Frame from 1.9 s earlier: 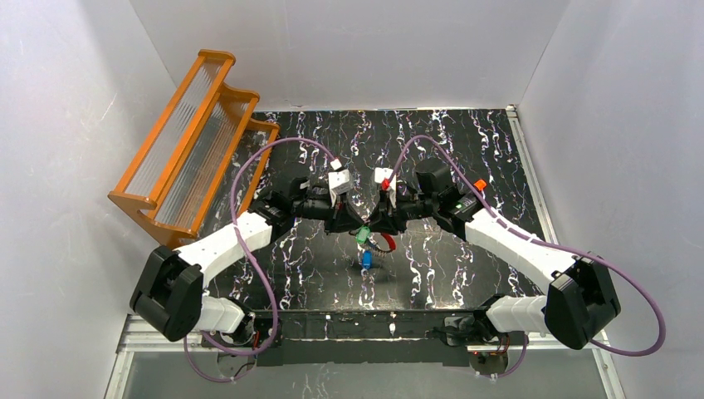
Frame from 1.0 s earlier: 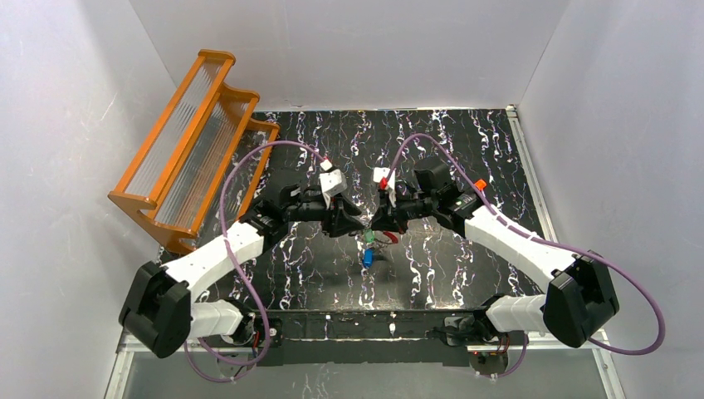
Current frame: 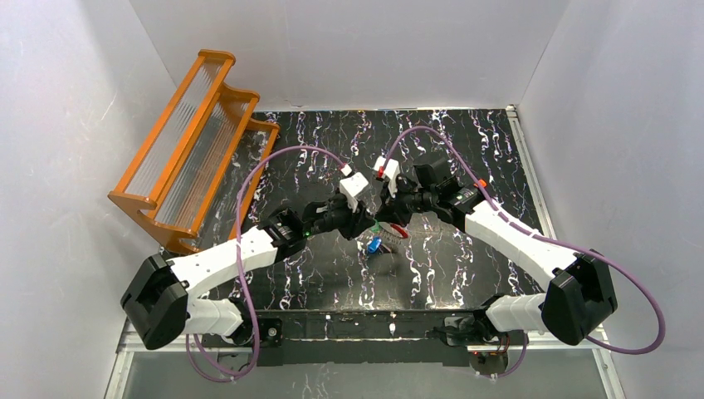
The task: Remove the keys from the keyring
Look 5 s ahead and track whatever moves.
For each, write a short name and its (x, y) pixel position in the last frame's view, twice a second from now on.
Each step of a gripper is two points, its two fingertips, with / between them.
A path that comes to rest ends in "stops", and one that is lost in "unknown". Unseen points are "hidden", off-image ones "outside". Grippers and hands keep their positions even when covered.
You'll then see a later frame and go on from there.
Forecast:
large metal keyring with red grip: (392, 231) (391, 226) (386, 230) (382, 228) (382, 229) (382, 230) (382, 233) (378, 235) (376, 236) (369, 246) (366, 253)
key with blue tag: (374, 245) (377, 236) (372, 242) (370, 238) (369, 238) (368, 239) (367, 241) (362, 246) (359, 247) hidden (357, 255)
key with green tag: (377, 227) (378, 220) (370, 226) (364, 219) hidden hidden hidden hidden (363, 239) hidden hidden
robot's left gripper: (372, 217)/(375, 221) (370, 217)/(370, 217) (345, 224)/(352, 224) (350, 204)/(360, 208) (359, 208)/(367, 223) (370, 210)/(374, 224) (371, 219)/(371, 219) (368, 228)/(368, 228) (371, 224)/(371, 224) (362, 226)/(362, 226) (363, 235)/(363, 235)

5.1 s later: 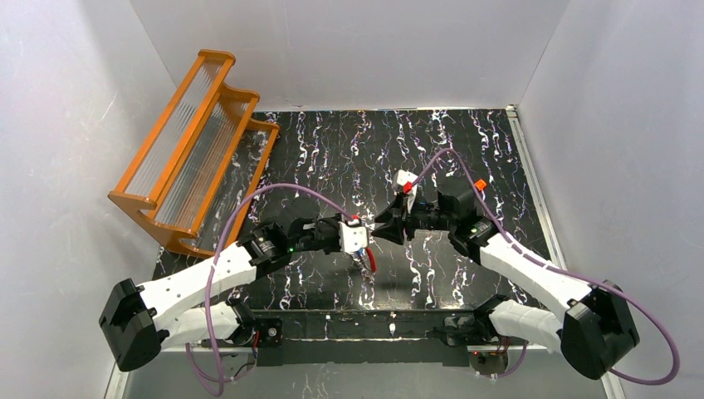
large metal keyring with red grip: (365, 255) (363, 260) (363, 261) (365, 262) (363, 258) (367, 239) (369, 238) (365, 234) (362, 232) (356, 228) (357, 226)
key with blue tag: (357, 255) (357, 256) (359, 257) (360, 255) (362, 248) (371, 237) stops
key with green tag: hidden hidden (364, 247) (364, 247) (372, 239) (378, 225) (379, 226) (376, 223) (373, 224) (367, 222) (368, 219)
robot's left gripper: (363, 233)/(363, 233) (364, 239)/(364, 239) (364, 240)/(364, 240) (363, 238)/(363, 238) (353, 236)/(353, 236) (335, 219)/(335, 220) (321, 214)/(338, 225) (351, 214)/(365, 229) (371, 217)/(374, 220) (365, 213)/(365, 213) (362, 209)/(362, 209)
robot's right gripper: (371, 233)/(374, 220) (365, 240)/(365, 230) (363, 239)/(363, 234) (362, 237)/(362, 237) (368, 229)/(368, 229) (376, 212)/(376, 212) (377, 212)/(377, 212) (374, 209)/(374, 209) (373, 209)/(373, 209) (382, 215)/(390, 207) (376, 229)/(385, 217)

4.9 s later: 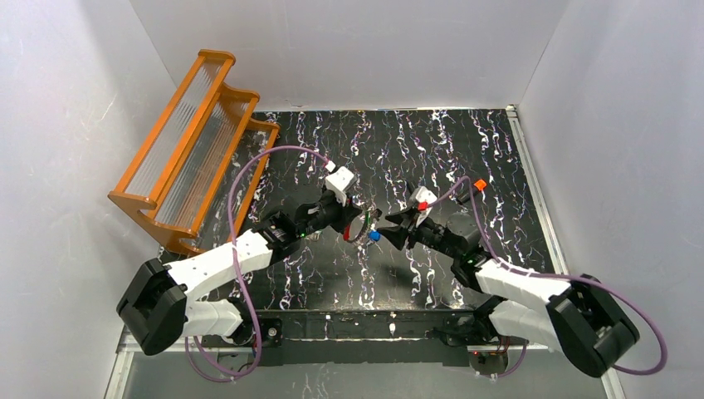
robot's left gripper: (363, 210)/(363, 210) (361, 206)/(361, 206) (364, 207)/(364, 207) (365, 205)/(365, 205) (364, 204)/(364, 204) (356, 199)/(356, 199) (336, 204)/(343, 207) (320, 201)/(338, 208) (334, 196)/(351, 208) (347, 202)/(360, 215) (367, 222)/(372, 231)
robot's right gripper: (378, 228)/(386, 216) (373, 242)/(380, 229) (367, 245)/(374, 231) (363, 244)/(369, 232) (365, 232)/(368, 227) (375, 230)/(375, 229) (375, 217)/(375, 216) (374, 208)/(374, 207) (368, 208)/(368, 207) (369, 205)/(369, 204) (374, 198)/(374, 197)

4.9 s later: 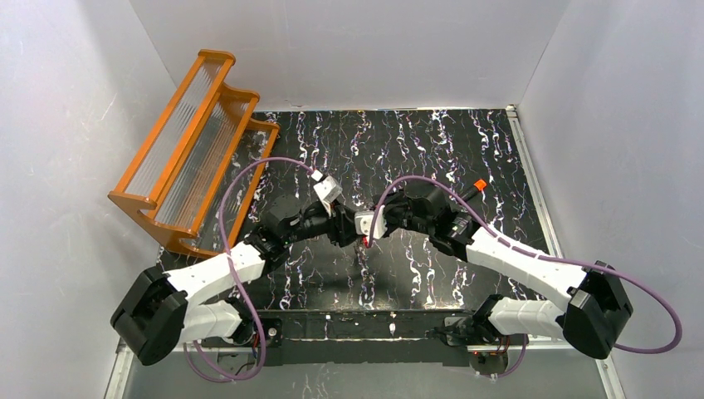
key with black tag: hidden (356, 251) (353, 251) (348, 249) (342, 246) (352, 246) (356, 248) (357, 249) (354, 254) stops
robot's left gripper: (365, 220)/(371, 229) (360, 219)/(364, 229) (360, 206)/(364, 214) (369, 212)/(369, 212) (364, 206)/(364, 206) (360, 206)/(360, 206) (361, 212)/(361, 212) (362, 210)/(362, 210) (359, 213)/(359, 213) (360, 213)/(360, 213) (366, 221)/(366, 221)
robot's right gripper: (373, 200)/(373, 198) (372, 194)/(372, 193) (368, 198)/(368, 197) (368, 200)/(368, 199) (375, 201)/(375, 200) (374, 212)/(374, 211) (371, 225)/(371, 224) stops

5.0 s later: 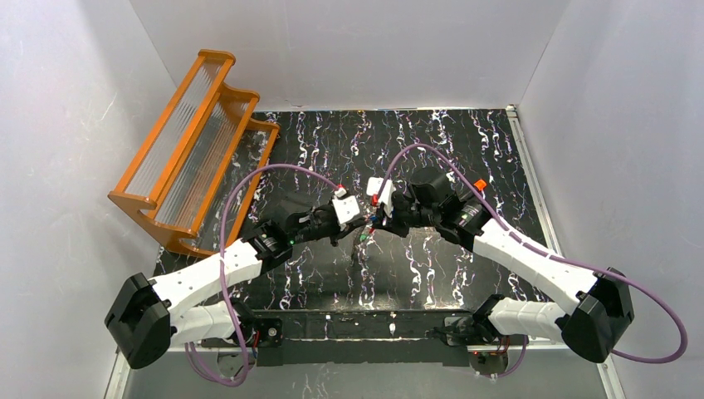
key with blue tag: (373, 219) (372, 219) (377, 220) (375, 224) (375, 224) (374, 220) (376, 215) (373, 207) (371, 201) stops
key with green tag: (364, 236) (359, 242) (367, 254) (367, 250) (365, 250) (367, 255) (362, 247) (362, 241) (359, 236) (359, 236) (366, 241)
key with black tag: (355, 255) (357, 258) (369, 264) (373, 257) (372, 257) (372, 263) (369, 263) (362, 260) (364, 252) (366, 248) (378, 249)
robot's left gripper: (366, 221)/(366, 221) (361, 217)/(366, 227) (363, 211)/(370, 228) (372, 219)/(375, 225) (374, 222)/(376, 226) (377, 231)/(377, 231) (372, 219)/(372, 219) (370, 212)/(370, 212) stops
robot's right gripper: (372, 225)/(372, 224) (372, 223)/(372, 222) (374, 227)/(374, 226) (372, 228)/(372, 227) (373, 231)/(373, 230) (374, 236)/(374, 235) (383, 227)/(386, 215) (377, 236)/(382, 224) (369, 224)/(372, 212) (365, 224)/(367, 213) (365, 218)/(367, 208)

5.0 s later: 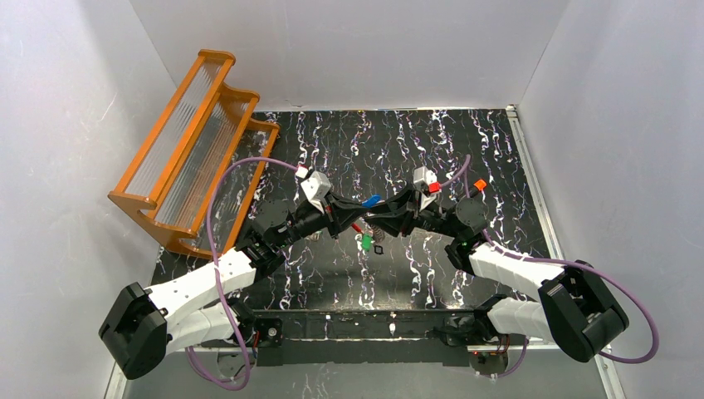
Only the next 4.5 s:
large metal keyring with red grip: (364, 225) (367, 226) (367, 220) (372, 215) (374, 214) (371, 219) (369, 225) (369, 228) stops
key with blue tag: (371, 201) (373, 202) (363, 200) (361, 206) (364, 217) (363, 224) (362, 232) stops
key with black tag: (378, 249) (365, 259) (357, 257) (367, 246) (372, 248) (371, 254) (370, 254) (370, 255) (368, 260) (366, 263)
robot's left gripper: (369, 208)/(369, 208) (369, 207)/(369, 207) (360, 207)/(360, 207) (351, 214)/(356, 211) (335, 203)/(354, 202) (351, 190)/(371, 212) (362, 203)/(368, 225) (369, 219)/(370, 227) (370, 224)/(370, 226) (369, 228)/(369, 228)
robot's right gripper: (365, 218)/(367, 208) (369, 211)/(369, 211) (370, 209)/(370, 209) (373, 208)/(373, 208) (374, 206)/(374, 206) (373, 212)/(373, 212) (371, 219)/(371, 219) stops

